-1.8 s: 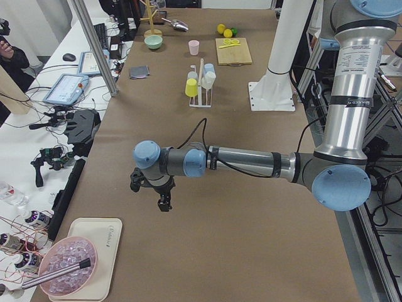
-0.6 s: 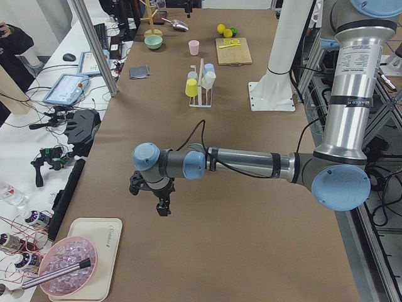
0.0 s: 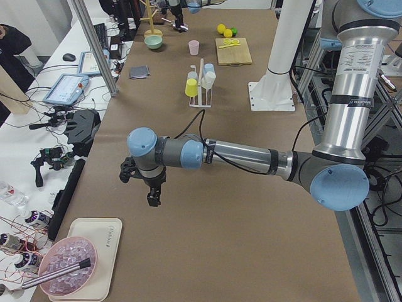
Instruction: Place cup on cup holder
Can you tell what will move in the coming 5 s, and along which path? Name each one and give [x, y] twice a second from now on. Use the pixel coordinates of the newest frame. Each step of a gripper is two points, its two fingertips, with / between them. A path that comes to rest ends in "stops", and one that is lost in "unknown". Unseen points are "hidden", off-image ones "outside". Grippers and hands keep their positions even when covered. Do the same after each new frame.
robot's left gripper: [158, 203]/[163, 182] [155, 196]/[160, 175] [137, 176]/[143, 156] [109, 167]/[115, 148] [118, 165]/[122, 148] [137, 155]/[139, 140] [153, 149]/[154, 135] [171, 153]/[172, 141] [183, 156]/[183, 144] [187, 158]/[188, 146] [191, 158]/[193, 146]
robot's right gripper: [180, 32]/[181, 26] [176, 41]/[178, 34] [180, 47]/[181, 40] [185, 48]/[185, 41] [187, 48]/[187, 41] [188, 50]/[188, 43] [189, 52]/[190, 46] [191, 51]/[191, 45] [193, 52]/[193, 47] [195, 53]/[195, 48] [190, 48]/[190, 44]

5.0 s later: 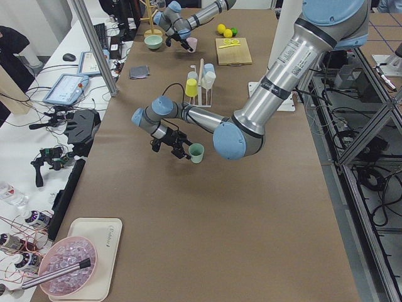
green cup: [197, 153] [198, 154] [199, 154] [197, 154] [177, 152] [157, 149] hidden hidden hidden hidden [148, 62]
pink cup: [192, 45] [185, 38] [178, 32] [173, 26] [173, 24] [173, 22] [174, 28] [175, 35] [179, 42] [185, 49] [190, 56]
robot's left gripper: [191, 158]/[192, 146] [198, 162]/[200, 150] [202, 164]/[204, 154] [199, 163]/[200, 154] [179, 161]/[180, 151] [155, 160]/[157, 148] [137, 154]/[139, 141] [120, 142]/[122, 129] [105, 127]/[110, 113] [108, 99]/[115, 85] [129, 77]/[137, 64]
robot's right gripper: [191, 49]/[190, 45] [182, 41]/[180, 40] [174, 33]/[172, 37] [173, 26]/[169, 33] [174, 19]/[167, 26] [176, 18]/[167, 23] [179, 25]/[169, 27] [181, 33]/[171, 34] [181, 39]/[171, 39] [189, 49]/[178, 50] [197, 55]/[186, 56]

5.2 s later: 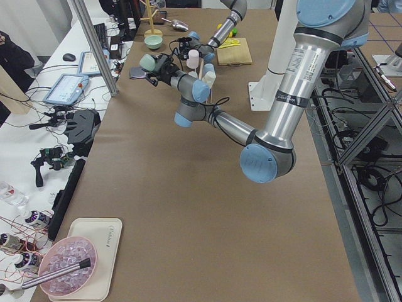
green cup: [148, 62] [168, 63] [189, 64] [197, 67] [199, 70] [200, 72] [202, 78] [204, 86] [206, 91] hidden hidden
pink cup: [193, 59] [191, 58] [190, 56] [191, 64] [192, 69] stops
robot's left gripper: [141, 70]/[149, 58] [165, 69]/[172, 58] [184, 70]/[191, 60] [193, 73]/[199, 63] [193, 77]/[199, 67] [195, 77]/[200, 67] [195, 80]/[201, 70] [194, 81]/[201, 68] [191, 81]/[199, 68] [175, 88]/[183, 75] [147, 109]/[157, 96]
robot's right gripper: [198, 56]/[188, 57] [197, 55]/[187, 56] [196, 54]/[185, 55] [196, 53]/[183, 54] [192, 49]/[177, 50] [177, 38]/[163, 41] [161, 25]/[150, 35] [157, 28]/[155, 41] [162, 35]/[165, 45] [171, 39]/[176, 45] [186, 41]/[186, 40]

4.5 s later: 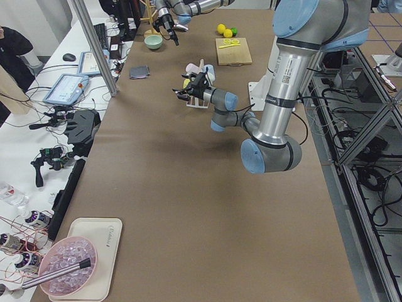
robot's left gripper: [173, 89]/[181, 76] [146, 112]/[155, 99] [133, 144]/[141, 130] [135, 173]/[141, 158] [143, 196]/[151, 180] [153, 224]/[161, 206] [168, 236]/[174, 215] [182, 224]/[185, 203] [187, 226]/[190, 205] [184, 231]/[188, 210] [183, 232]/[187, 210]
robot's right gripper: [172, 39]/[177, 45] [187, 41]/[187, 39] [191, 35]/[188, 30] [188, 23]/[186, 17] [189, 12]/[190, 6] [189, 7]/[191, 2] stops

